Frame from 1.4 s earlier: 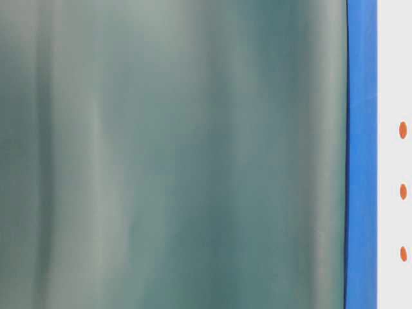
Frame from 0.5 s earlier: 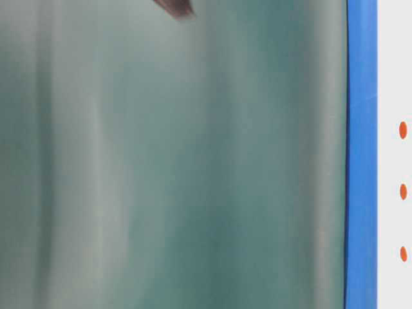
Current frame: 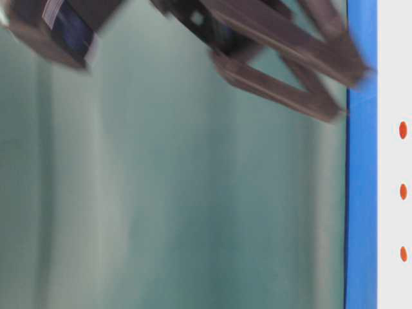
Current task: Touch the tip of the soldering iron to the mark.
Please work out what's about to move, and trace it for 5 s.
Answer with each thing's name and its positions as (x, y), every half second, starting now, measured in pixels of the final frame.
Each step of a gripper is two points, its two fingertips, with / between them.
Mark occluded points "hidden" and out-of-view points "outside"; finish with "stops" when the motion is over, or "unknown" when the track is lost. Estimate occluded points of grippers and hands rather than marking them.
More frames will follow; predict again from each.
red-handled soldering iron: hidden hidden hidden hidden hidden (402, 182) (374, 169) (337, 165) (300, 162) (306, 155) (322, 130)
black robot gripper: (367, 75)/(341, 116) outside outside outside outside (411, 149)/(409, 154) (396, 138)/(390, 142) (356, 141)/(350, 145) (315, 145)/(310, 149) (319, 136)/(315, 140) (334, 110)/(329, 114)

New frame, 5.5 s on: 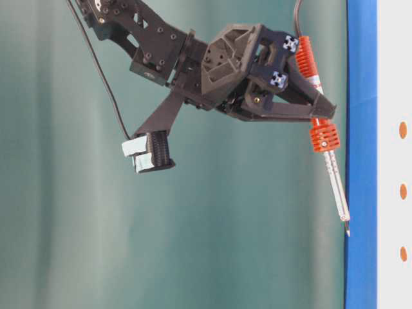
red-handled soldering iron: (323, 131) (354, 142) (374, 149) (377, 150) (377, 150) (377, 149) (329, 149) (280, 149) (295, 127) (312, 104) (329, 82)
black robot gripper: (335, 109)/(330, 114) (367, 120)/(361, 124) (386, 127)/(381, 131) (390, 128)/(384, 132) (390, 128)/(385, 132) (391, 127)/(386, 131) (342, 128)/(337, 132) (293, 128)/(288, 132) (307, 105)/(301, 109) (323, 82)/(318, 86) (339, 59)/(334, 62)

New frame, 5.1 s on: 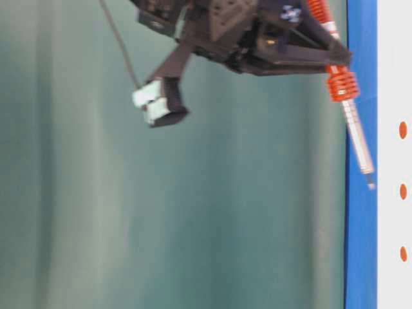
red-handled soldering iron: (341, 80) (376, 84) (378, 85) (380, 85) (380, 84) (370, 84) (314, 88) (268, 85) (273, 52) (278, 35) (325, 31)
black robot gripper: (351, 57)/(346, 61) (389, 61)/(384, 64) (392, 61)/(386, 65) (394, 62)/(389, 66) (394, 61)/(388, 64) (383, 59)/(378, 63) (327, 66)/(321, 70) (281, 65)/(276, 69) (285, 31)/(280, 35) (291, 13)/(285, 17) (337, 8)/(332, 12)

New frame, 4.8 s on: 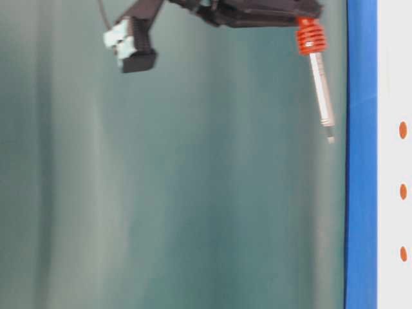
red-handled soldering iron: (310, 32) (351, 29) (375, 27) (375, 26) (377, 23) (378, 23) (376, 24) (363, 33) (323, 38) (276, 42) (257, 30)
black robot gripper: (322, 9)/(317, 14) (364, 5)/(358, 9) (387, 3)/(382, 7) (387, 2)/(382, 6) (389, 1)/(384, 4) (390, 0)/(385, 3) (389, 1)/(384, 5) (374, 9)/(369, 14) (336, 14)/(330, 19) (291, 19)/(285, 23) (264, 21)/(259, 26)

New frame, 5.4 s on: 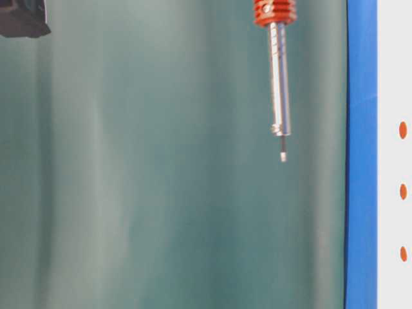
red-handled soldering iron: (274, 3) (308, 18) (314, 127) (310, 153) hidden hidden hidden hidden hidden hidden hidden
black robot gripper: outside outside (341, 89)/(330, 97) (339, 116)/(329, 124) outside outside outside outside outside (354, 75)/(310, 98) (315, 111)/(296, 123)

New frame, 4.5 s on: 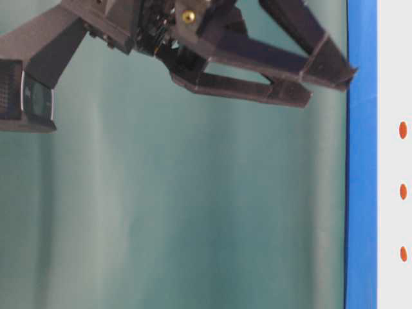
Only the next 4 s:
black robot gripper: (354, 75)/(310, 98) (315, 111)/(296, 123) (267, 96)/(257, 103) (221, 42)/(205, 51) outside outside outside outside outside

